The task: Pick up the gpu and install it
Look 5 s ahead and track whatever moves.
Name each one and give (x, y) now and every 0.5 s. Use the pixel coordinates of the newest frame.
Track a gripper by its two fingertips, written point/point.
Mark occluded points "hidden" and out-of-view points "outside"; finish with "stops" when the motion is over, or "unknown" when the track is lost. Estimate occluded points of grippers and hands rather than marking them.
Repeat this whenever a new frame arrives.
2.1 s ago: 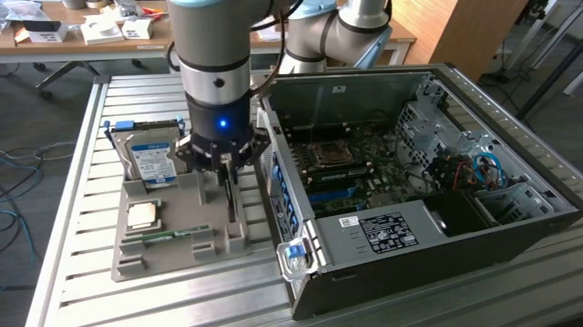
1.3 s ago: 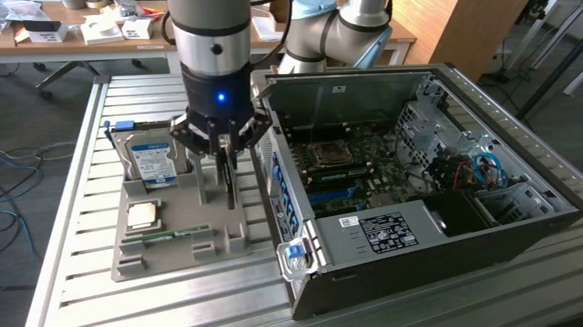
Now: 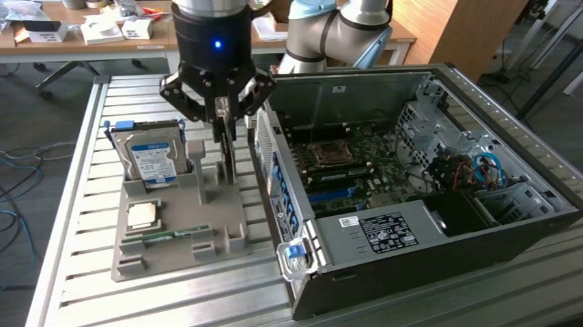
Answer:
graphics card with metal bracket: (227, 144) (226, 133) (226, 123) (225, 114) (225, 107) (228, 105) (235, 105) (250, 104) (267, 103) (284, 102) (301, 101)
robot gripper: (218, 142)/(233, 140) (217, 131)/(233, 129) (216, 121)/(232, 119) (215, 113)/(232, 111) (214, 107)/(231, 106) (217, 106)/(234, 104) (224, 105)/(241, 104) (240, 104)/(256, 103) (257, 103)/(273, 102) (274, 102)/(289, 101) (292, 101)/(306, 100)

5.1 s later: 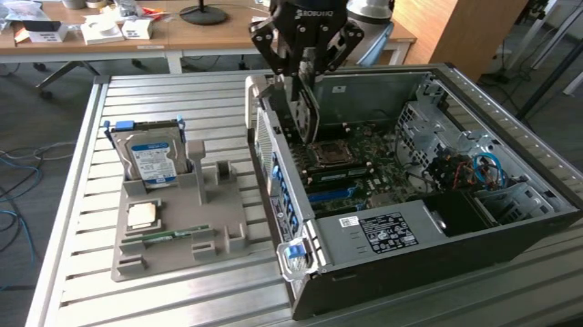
graphics card with metal bracket: (304, 101) (318, 100) (331, 99) (344, 98) (358, 97) (372, 95) (386, 94) (400, 93) (403, 93) (402, 95) (400, 99)
robot gripper: (295, 101)/(310, 100) (309, 100)/(324, 99) (324, 98)/(338, 97) (338, 97)/(352, 96) (353, 96)/(366, 95) (367, 95)/(380, 94) (382, 94)/(394, 93) (396, 94)/(408, 92) (399, 94)/(411, 92) (399, 96)/(410, 94) (396, 101)/(408, 99)

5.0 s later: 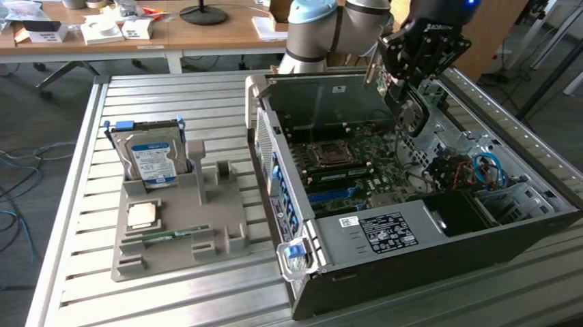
graphics card with metal bracket: (400, 99) (398, 103) (397, 107) (396, 109) (395, 110) (394, 111) (394, 111) (394, 110) stops
robot gripper: (396, 101)/(408, 99) (395, 105)/(406, 103) (393, 109)/(405, 107) stops

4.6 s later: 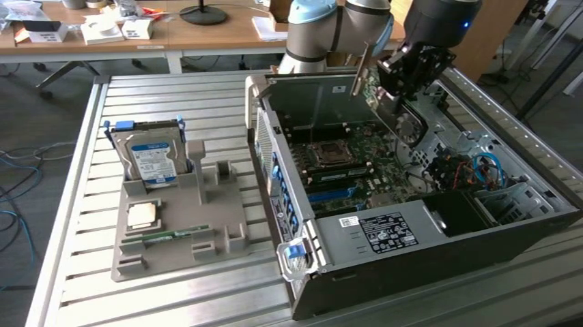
graphics card with metal bracket: (392, 109) (390, 108) (388, 107) (387, 107) (385, 107) (383, 107) (382, 107) stops

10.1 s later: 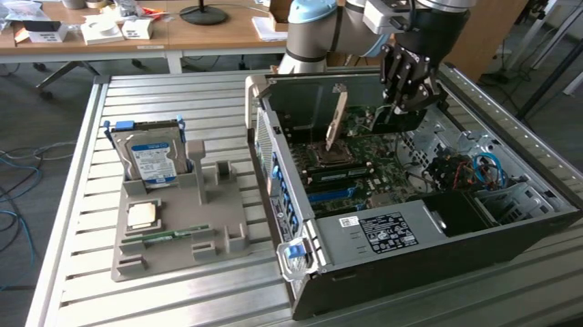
graphics card with metal bracket: (377, 119) (374, 121) (374, 121) (373, 124) (371, 128) (370, 132) (369, 136) (367, 140) (367, 142) stops
robot gripper: (395, 119)/(391, 112) (393, 121)/(388, 114) (393, 121)/(388, 114) (391, 124)/(387, 116) (389, 128)/(385, 121) (388, 132)/(383, 125) (386, 136)/(381, 129) (384, 141)/(379, 134) (383, 143)/(378, 136) (381, 145)/(377, 137) (379, 146)/(374, 138)

